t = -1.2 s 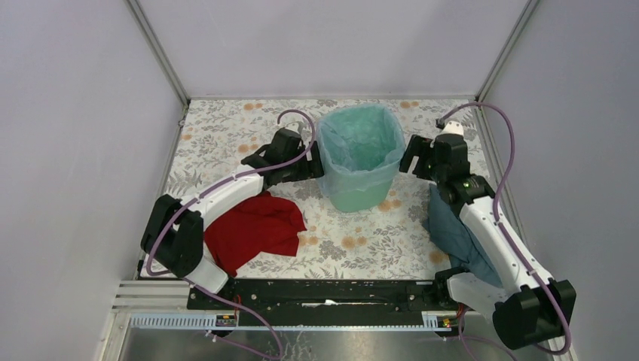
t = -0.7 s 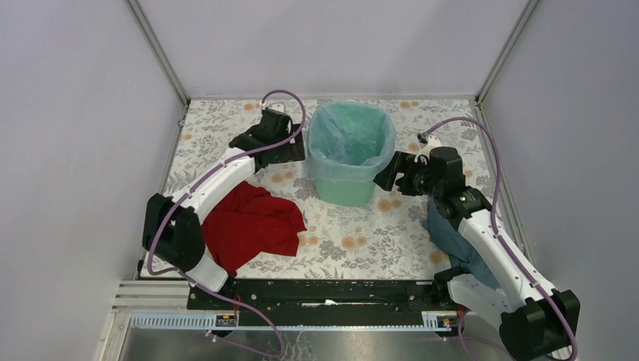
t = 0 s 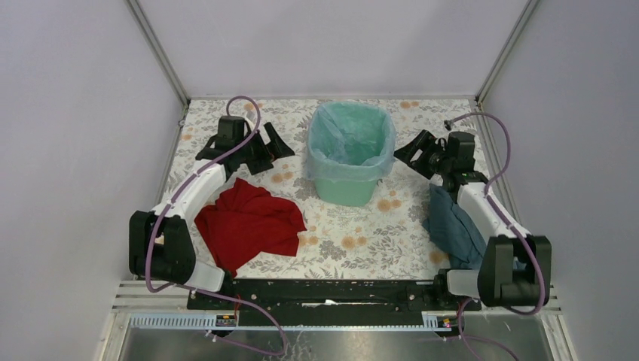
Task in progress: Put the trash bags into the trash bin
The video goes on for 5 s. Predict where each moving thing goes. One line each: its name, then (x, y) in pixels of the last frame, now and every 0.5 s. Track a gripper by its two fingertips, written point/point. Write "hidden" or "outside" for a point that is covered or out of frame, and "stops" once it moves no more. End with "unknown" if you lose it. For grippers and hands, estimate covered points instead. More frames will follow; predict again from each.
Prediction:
green trash bin lined with blue bag: (350, 152) (350, 152) (350, 152) (350, 152) (350, 149) (350, 141) (354, 130) (360, 110) (364, 96) stops
robot's left gripper: (273, 165)/(293, 152) (286, 172)/(306, 161) (284, 174)/(304, 164) (275, 179)/(297, 170) (261, 179)/(285, 173) (248, 176)/(275, 172) (249, 177)/(276, 174) (251, 178)/(277, 174) (251, 178)/(277, 174) (234, 147)/(263, 143) (194, 113)/(228, 113)
robot's right gripper: (394, 153)/(408, 163) (384, 173)/(386, 175) (393, 166)/(412, 176) (366, 204)/(390, 204) (324, 218)/(351, 209) (312, 187)/(340, 187) (322, 175)/(349, 177) (339, 153)/(364, 155) (339, 161)/(365, 160) (385, 141)/(419, 136) (439, 141)/(479, 137)

